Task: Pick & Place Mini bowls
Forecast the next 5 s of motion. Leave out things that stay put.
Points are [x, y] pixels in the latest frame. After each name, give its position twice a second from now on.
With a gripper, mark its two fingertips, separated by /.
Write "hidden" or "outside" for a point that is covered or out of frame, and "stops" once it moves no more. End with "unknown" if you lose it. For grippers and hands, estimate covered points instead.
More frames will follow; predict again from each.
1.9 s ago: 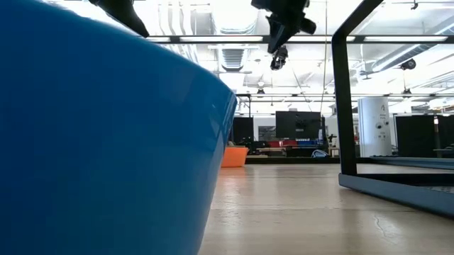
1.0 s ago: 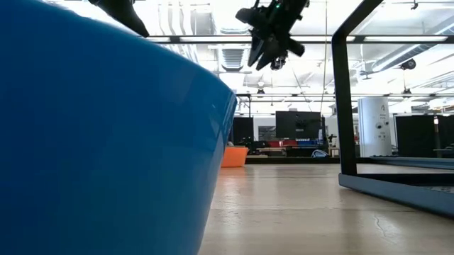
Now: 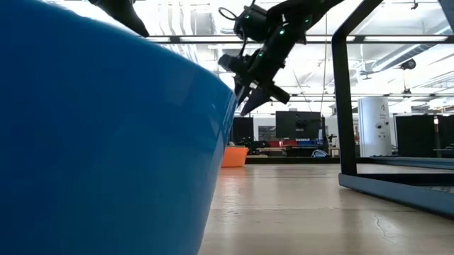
orange mini bowl: [229, 157] [229, 157] [229, 157] [229, 157] [229, 156] [230, 154] [230, 154] [229, 156] [229, 150] [226, 123] [223, 96]
robot's right gripper: [232, 110]/[241, 114] [233, 130]/[241, 133] [238, 142]/[246, 144] [239, 144]/[248, 146] [242, 148]/[250, 150] [239, 147]/[246, 149] [241, 160]/[245, 161] [242, 159]/[242, 159] [243, 158]/[243, 158] [241, 146]/[241, 146] [233, 106]/[233, 106]

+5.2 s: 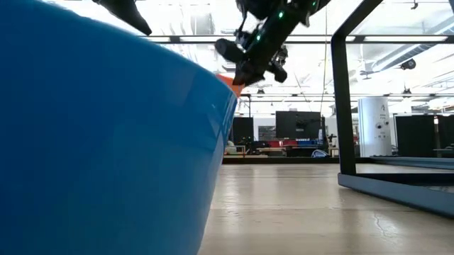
orange mini bowl: [222, 85] [223, 61] [249, 42] [257, 37] [260, 40] [297, 34] [352, 22] [407, 10] hidden hidden hidden
robot's right gripper: [233, 90]/[233, 90] [236, 64]/[236, 65] [259, 48]/[259, 48] [266, 42]/[266, 42] [269, 44]/[269, 44] [297, 46]/[297, 46] [349, 40]/[349, 40] [394, 24]/[394, 24] outside outside outside

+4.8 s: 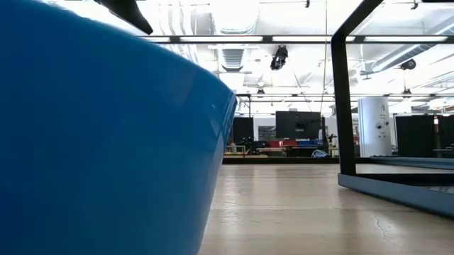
robot's left gripper: [149, 25]/[149, 25] [149, 25]/[149, 25] [148, 25]/[148, 25] [148, 25]/[148, 25] [148, 25]/[148, 25] [148, 25]/[148, 25] [148, 25]/[148, 25] [148, 25]/[148, 25] [145, 24]/[145, 24] [141, 9]/[141, 9] outside

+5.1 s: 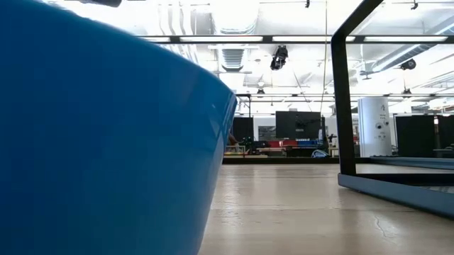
blue mini bowl: [103, 138] [103, 138] [103, 138] [103, 138] [103, 138] [102, 138] [99, 130] [91, 118] [113, 85] [184, 8] [216, 29]
robot's left gripper: outside [96, 12]/[96, 12] [95, 12]/[87, 5] [88, 53]/[71, 45] [108, 70]/[93, 59] [101, 102]/[83, 91] [103, 132]/[86, 124] [86, 150]/[77, 147] [157, 91]/[157, 91] outside [200, 11]/[200, 11]

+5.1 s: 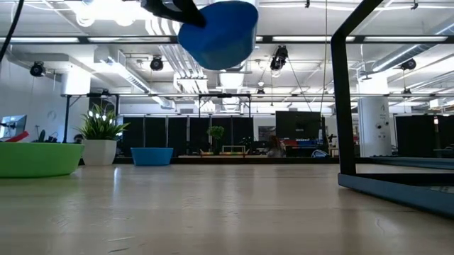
blue mini bowl: [218, 35] [221, 45] [229, 57] [234, 48] [239, 40] [242, 35] [245, 34] [248, 32] [249, 31] [253, 30] [271, 21]
robot's left gripper: [201, 15]/[201, 15] [208, 25]/[208, 25] [220, 38]/[220, 38] [229, 19]/[229, 19] [232, 15]/[232, 15] [233, 13]/[233, 13] [236, 15]/[236, 15] [241, 3]/[241, 3] outside outside/[238, 0] outside
robot's right gripper: outside outside [282, 8]/[285, 8] [275, 12]/[283, 9] [272, 17]/[280, 14] [273, 17]/[279, 14] [273, 18]/[278, 15] [270, 20]/[276, 17] [271, 19]/[275, 18] [272, 18]/[272, 18] [282, 9]/[282, 9]

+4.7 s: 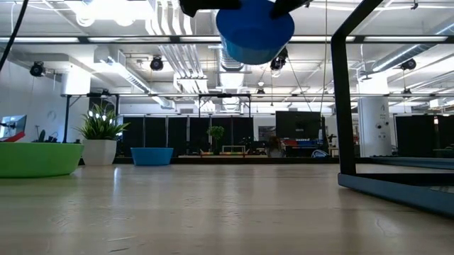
blue mini bowl: [255, 30] [282, 15] [350, 16] [422, 51] hidden hidden hidden hidden hidden hidden hidden
robot's left gripper: outside/[237, 1] outside outside outside outside outside outside outside outside outside [200, 18]/[201, 19]
robot's right gripper: [273, 16]/[273, 16] [292, 8]/[292, 8] [339, 20]/[339, 20] [429, 53]/[429, 53] outside outside outside outside outside outside outside

